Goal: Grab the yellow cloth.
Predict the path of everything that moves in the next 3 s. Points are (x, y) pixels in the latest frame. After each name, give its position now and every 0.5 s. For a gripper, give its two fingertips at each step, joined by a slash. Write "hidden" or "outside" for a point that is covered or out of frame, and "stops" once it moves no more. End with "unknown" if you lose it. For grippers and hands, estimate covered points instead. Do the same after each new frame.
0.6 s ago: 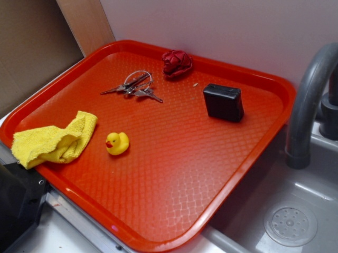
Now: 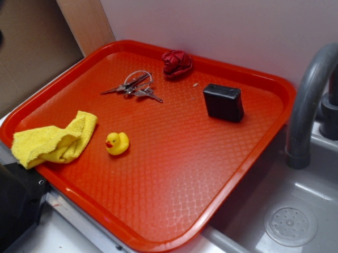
yellow cloth: (54, 142) (53, 139) (52, 137) (50, 135) (48, 97) (46, 50) (45, 22)
robot's right gripper: outside (24, 100)/(40, 116) (46, 136)/(61, 153) (48, 140)/(62, 159) (29, 102)/(38, 109) (45, 9)/(52, 11) outside

